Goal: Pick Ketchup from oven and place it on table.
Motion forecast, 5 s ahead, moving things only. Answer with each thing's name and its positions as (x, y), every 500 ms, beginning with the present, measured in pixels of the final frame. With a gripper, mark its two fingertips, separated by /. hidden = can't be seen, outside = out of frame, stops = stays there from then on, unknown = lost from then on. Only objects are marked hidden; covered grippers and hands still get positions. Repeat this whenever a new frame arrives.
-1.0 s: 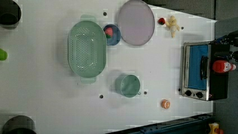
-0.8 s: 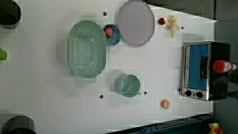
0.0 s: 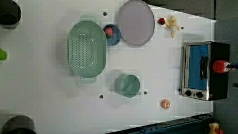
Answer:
red plush ketchup bottle: (223, 67) (223, 67) (223, 67) (223, 75) (226, 75) (220, 60) (218, 61) hidden (218, 61) hidden hidden
black robot gripper: (226, 67)/(234, 85) outside (231, 64)/(237, 81) (217, 60)/(221, 75) (220, 61)/(224, 72) (228, 47)/(235, 60) (220, 41)/(227, 53) (179, 57)/(187, 66) (161, 66)/(167, 73) (156, 62)/(166, 74) (176, 55)/(186, 68)

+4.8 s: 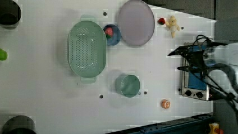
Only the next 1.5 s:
black robot gripper: (167, 56)/(177, 68) (189, 53)/(199, 68) (209, 51)/(220, 68) (213, 48)/(223, 64)

